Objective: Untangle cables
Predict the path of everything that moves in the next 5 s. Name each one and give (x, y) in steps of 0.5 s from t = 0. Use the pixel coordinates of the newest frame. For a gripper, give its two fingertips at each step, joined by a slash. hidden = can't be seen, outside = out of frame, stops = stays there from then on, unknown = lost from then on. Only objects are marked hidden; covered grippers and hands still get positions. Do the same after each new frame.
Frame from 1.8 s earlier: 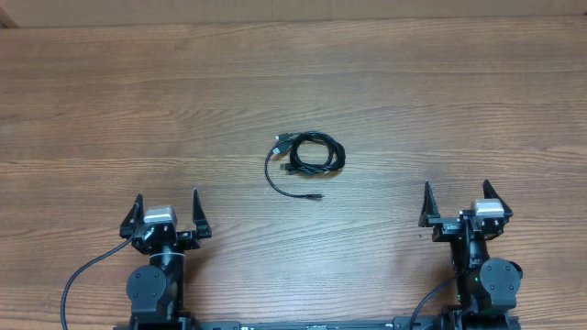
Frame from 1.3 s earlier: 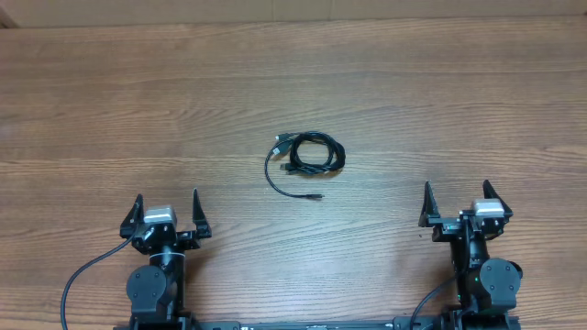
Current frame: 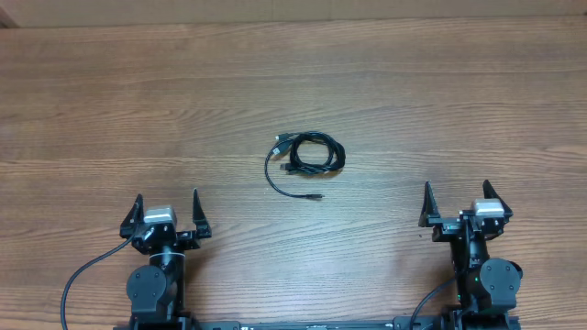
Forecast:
robot's left gripper: (144, 196)/(195, 191) (144, 196)/(195, 191) (140, 187)/(193, 184) (104, 164)/(175, 172) (207, 110)/(248, 134) (231, 112)/(260, 128) (238, 131)/(260, 127) (253, 151)/(292, 145) (268, 122)/(310, 129) (257, 116)/(302, 126) (238, 111)/(288, 122)
robot's right gripper: (430, 184)/(482, 182) (430, 184)/(482, 182) (426, 181)/(480, 174) (456, 179)/(527, 161) (419, 171)/(469, 153) (405, 157)/(448, 140) (388, 114)/(422, 119) (395, 112)/(432, 126) (349, 132)/(373, 158) (319, 151)/(334, 180) (324, 149)/(335, 173)

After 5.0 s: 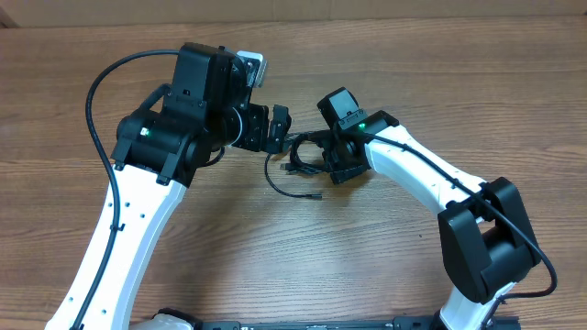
tangled black cable bundle: (309, 159) (303, 153) (297, 147) (305, 99) (297, 93) (293, 98) (293, 103) (298, 98) (303, 93) (305, 78) (308, 82)
robot's left gripper: (238, 111)/(288, 122) (237, 112)/(287, 123) (233, 117)/(284, 128) (233, 119)/(282, 131) (247, 114)/(292, 132) (268, 117)/(268, 117) (251, 110)/(285, 123) (261, 114)/(292, 126) (267, 112)/(293, 122) (277, 113)/(301, 122) (277, 122)/(289, 127)
robot's right gripper: (324, 149)/(335, 173) (332, 169)/(333, 169) (323, 141)/(323, 141) (328, 96)/(328, 96) (317, 92)/(317, 93) (307, 101)/(307, 101) (301, 92)/(301, 92) (296, 84)/(296, 84) (294, 80)/(294, 80) (296, 65)/(296, 65) (310, 90)/(310, 90)

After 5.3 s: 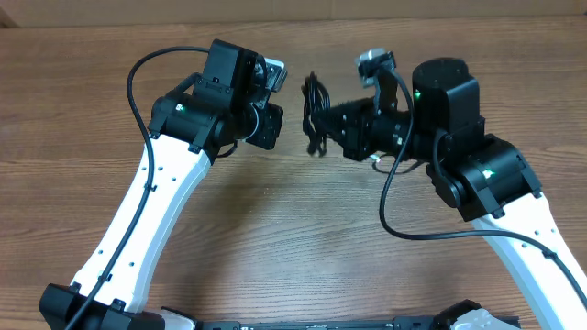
tangled black cable bundle: (316, 115) (319, 148) (324, 152) (313, 188) (310, 195) (310, 195) (309, 195) (300, 176) (292, 153) (288, 133) (283, 115)
robot's left gripper: (267, 119)/(280, 123) (295, 104)/(307, 111) (309, 116)/(319, 125) (311, 126)/(321, 135) (291, 119)/(302, 127) (264, 120)/(280, 131) (262, 122)/(279, 134) (262, 137)/(279, 148) (266, 152)/(281, 171) (252, 141)/(271, 155) (273, 144)/(293, 159)
robot's right gripper: (317, 118)/(317, 118) (323, 146)/(323, 146) (318, 144)/(322, 143) (349, 156)/(385, 150) (335, 167)/(364, 169) (312, 171)/(335, 176) (310, 181)/(325, 187) (304, 161)/(304, 161) (285, 143)/(285, 144) (293, 126)/(293, 126) (291, 98)/(291, 99)

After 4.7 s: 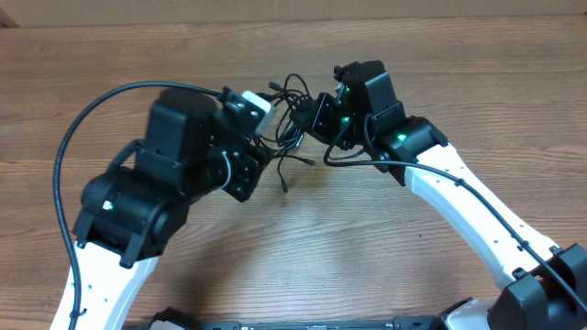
tangled black cable bundle: (286, 125) (282, 109) (281, 105) (294, 112) (296, 115) (283, 119) (294, 98) (331, 63) (342, 77) (318, 97) (291, 105)
robot's left gripper: (255, 141)/(275, 154) (272, 141)/(292, 155) (268, 127)/(288, 140) (272, 125)/(293, 140) (282, 124)/(303, 142) (286, 133)/(294, 141) (292, 128)/(294, 130) (285, 136)/(288, 138) (289, 125)/(302, 135) (296, 117)/(313, 131) (301, 125)/(302, 126)
robot's right gripper: (295, 116)/(296, 116) (291, 94)/(291, 94) (293, 107)/(293, 107) (305, 112)/(305, 112) (305, 105)/(305, 105) (288, 115)/(288, 115) (295, 101)/(295, 101) (367, 36)/(367, 36) (362, 69)/(362, 69) (335, 84)/(335, 85) (304, 93)/(304, 93)

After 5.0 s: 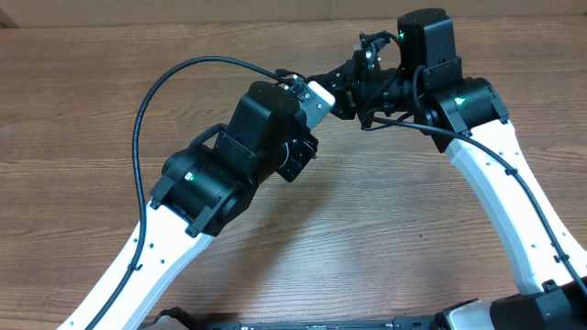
tangled black cable bundle: (291, 105) (286, 106) hidden hidden (295, 145) (297, 140) (303, 140) (313, 120) (324, 106) (337, 119) (344, 144)
robot's left gripper: (301, 125)/(302, 126) (296, 131)/(296, 132) (293, 134)/(294, 135) (307, 136)/(311, 139) (300, 133)/(304, 137) (298, 123)/(302, 127) (309, 126)/(314, 131) (309, 131)/(314, 136) (302, 144)/(307, 150) (297, 151)/(303, 157) (297, 151)/(303, 157)
robot's right gripper: (304, 93)/(304, 93) (320, 34)/(328, 55) (336, 77)/(355, 100) (343, 77)/(361, 105) (314, 88)/(333, 116) (309, 96)/(329, 126) (322, 103)/(326, 110) (326, 87)/(326, 87) (320, 66)/(320, 66) (345, 123)/(345, 123) (369, 157)/(419, 163)

